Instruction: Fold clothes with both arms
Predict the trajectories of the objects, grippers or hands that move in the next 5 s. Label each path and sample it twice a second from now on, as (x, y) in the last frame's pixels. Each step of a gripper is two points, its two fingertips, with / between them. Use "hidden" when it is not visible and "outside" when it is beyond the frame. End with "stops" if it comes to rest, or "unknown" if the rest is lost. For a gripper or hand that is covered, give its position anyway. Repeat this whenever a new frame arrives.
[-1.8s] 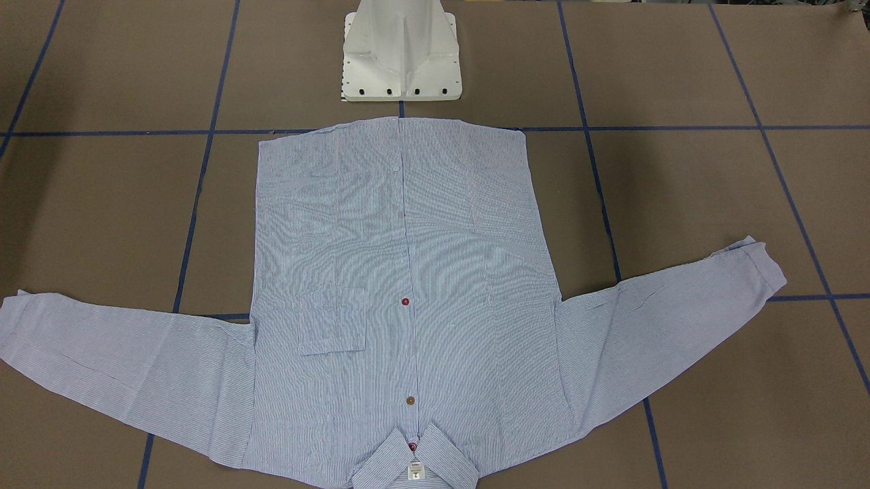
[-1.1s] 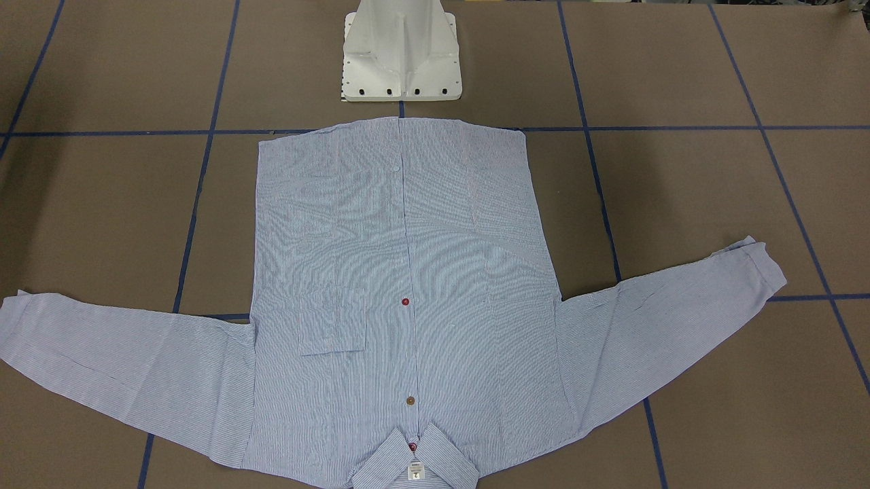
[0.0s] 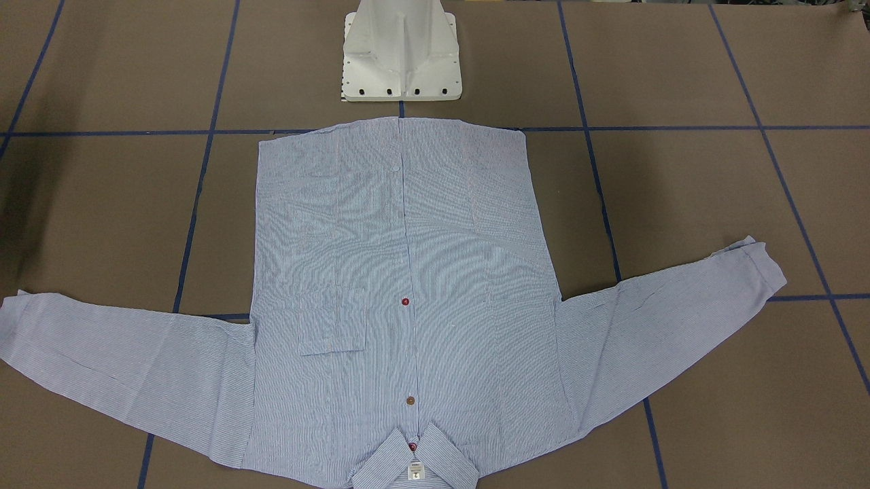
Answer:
light blue striped shirt: (400, 318) (400, 318) (400, 318) (400, 318) (400, 318) (400, 319) (400, 320) (400, 320) (408, 319) (423, 315) (439, 312)
robot's right gripper: outside (21, 297)/outside (49, 297)/outside (53, 299)/(2, 309) (49, 301)/(9, 308) (41, 307)/(22, 311) (21, 313)/(16, 314) (19, 311)/(16, 312) (67, 322)/(64, 323) (152, 317)/(149, 319) (256, 292)/(252, 295)

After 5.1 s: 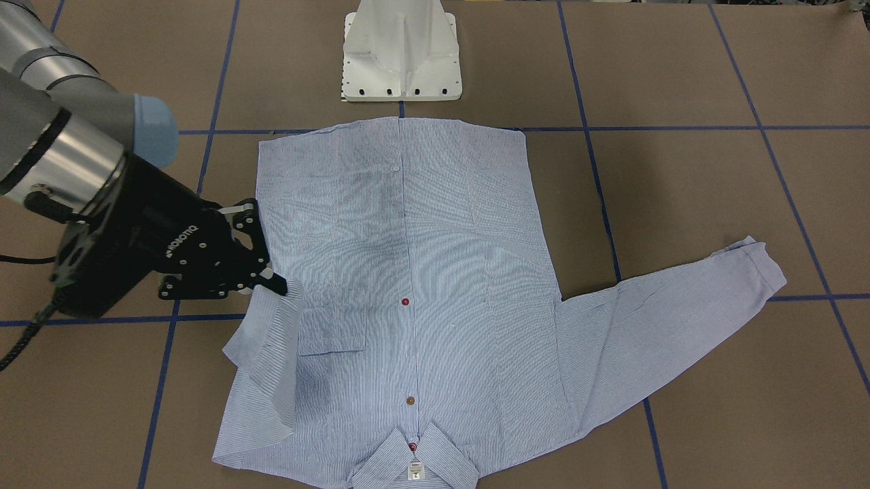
robot's left gripper: outside outside outside outside outside outside outside outside (851, 245)/(809, 251) (778, 244)/(742, 256) (778, 245)/(744, 258)
robot's right gripper: (286, 290)/(283, 293) (350, 291)/(347, 294) (388, 291)/(385, 293) (425, 301)/(423, 303) (446, 306)/(443, 308) (493, 281)/(467, 297) (507, 266)/(460, 295) (491, 262)/(438, 285) (424, 239)/(364, 254) (328, 234)/(264, 249) (284, 235)/(219, 251)

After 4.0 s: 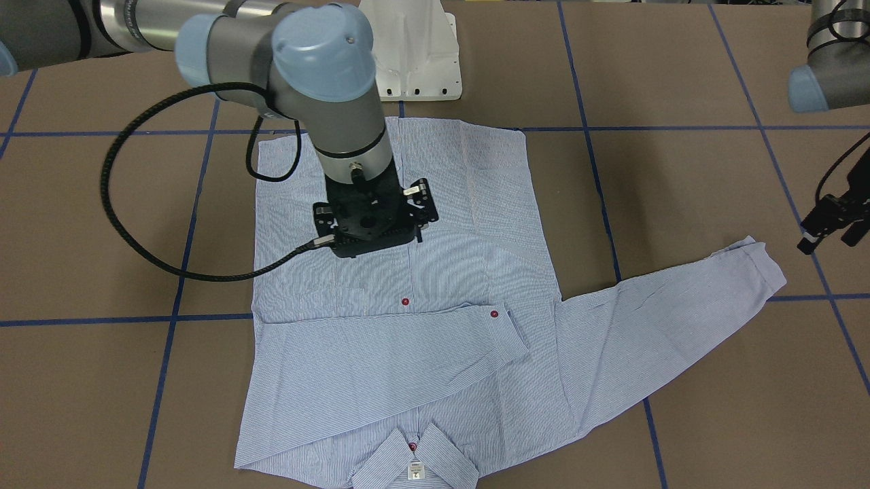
robot's left gripper: (846, 245)/(805, 252) (776, 244)/(741, 256) (778, 245)/(744, 258) (777, 247)/(745, 258) (768, 246)/(738, 257) (765, 248)/(738, 257) (758, 251)/(742, 257) (748, 253)/(746, 254) (730, 241)/(728, 241) (728, 216)/(726, 216) (699, 191)/(697, 192)
robot's right gripper: (420, 239)/(360, 254) (324, 234)/(260, 249) (284, 235)/(218, 250) (278, 233)/(213, 249) (278, 233)/(212, 249) (278, 233)/(212, 249) (277, 234)/(211, 249) (275, 234)/(209, 250) (246, 236)/(178, 249) (197, 245)/(128, 252) (134, 252)/(63, 263)

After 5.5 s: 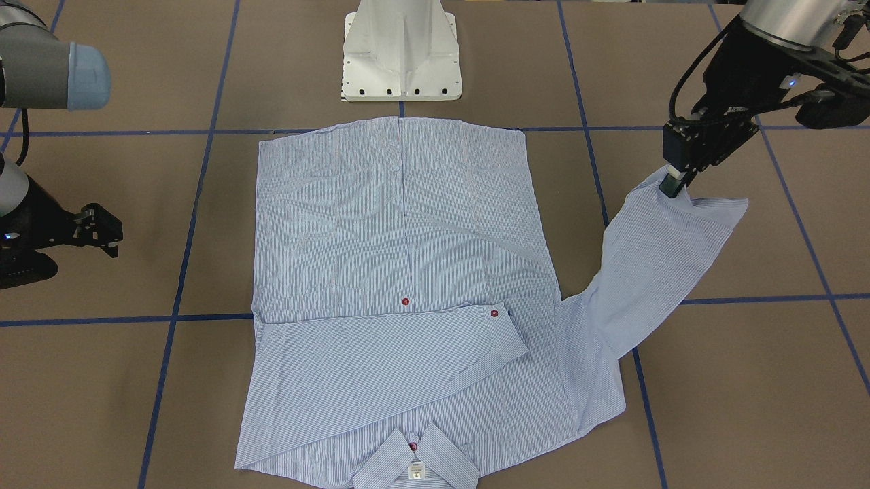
light blue striped shirt: (444, 303) (431, 304) (418, 305) (404, 306) stops
robot's left gripper: (642, 207)/(639, 207) (571, 232)/(569, 233) (522, 251)/(520, 252) (497, 246)/(495, 247) (471, 236)/(469, 237) (434, 260)/(432, 260) (396, 261)/(394, 261) (377, 253)/(375, 252) (362, 244)/(360, 243) (366, 261)/(363, 260) (360, 265)/(358, 264)

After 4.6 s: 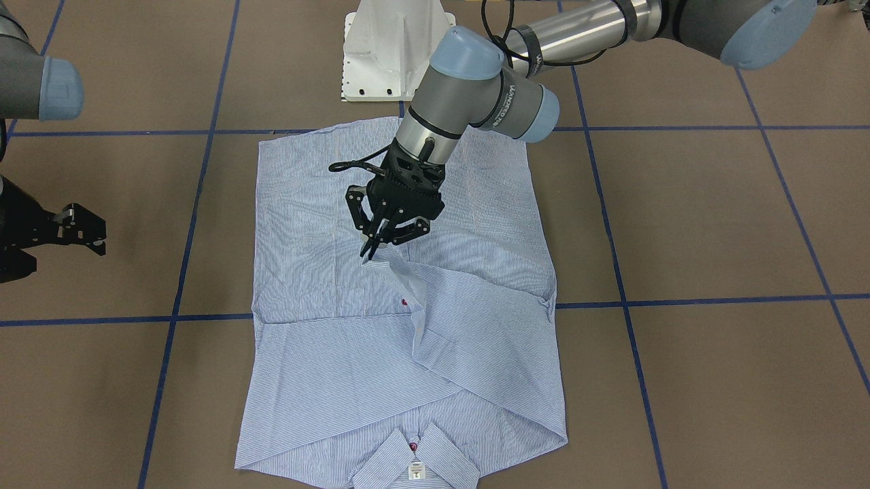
robot's left gripper: (365, 264)/(363, 262) (358, 263)/(356, 262) (348, 251)/(346, 250) (343, 245)/(339, 243) (338, 243)/(320, 228) (357, 246)/(315, 212) (420, 242)/(373, 210) (492, 216)/(443, 186) (528, 198)/(478, 172) (531, 191)/(481, 165) (531, 188)/(480, 162)
robot's right gripper: (103, 250)/(40, 266) (105, 249)/(42, 265) (107, 248)/(45, 263) (107, 247)/(45, 263) (107, 247)/(45, 263) (117, 247)/(56, 258) (150, 234)/(97, 246) (214, 204)/(168, 213) (271, 171)/(228, 176) (284, 147)/(240, 150) (287, 148)/(247, 151)

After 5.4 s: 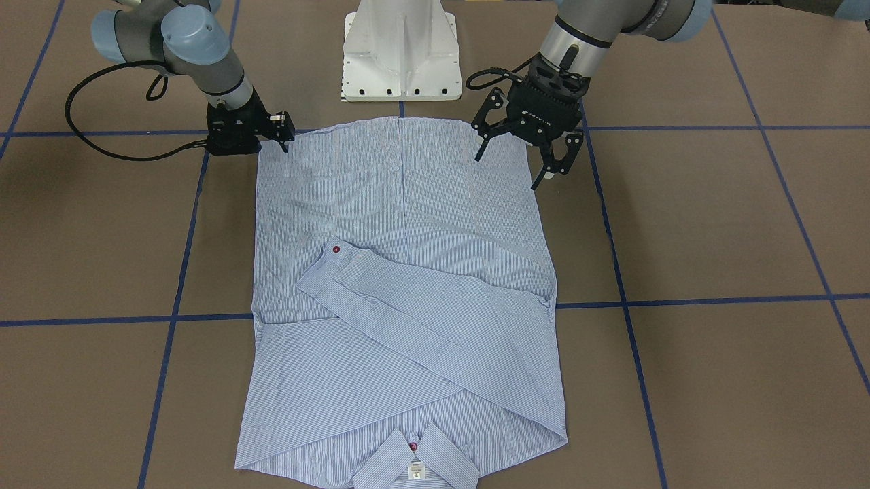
robot's right gripper: (286, 150)/(249, 152) (285, 148)/(253, 150) (284, 146)/(257, 147) (281, 146)/(258, 147) (276, 146)/(263, 146) (272, 145)/(266, 145) (272, 145)/(263, 146) (269, 146)/(260, 146) (266, 146)/(260, 146) (264, 145)/(263, 145) (266, 136)/(266, 136)

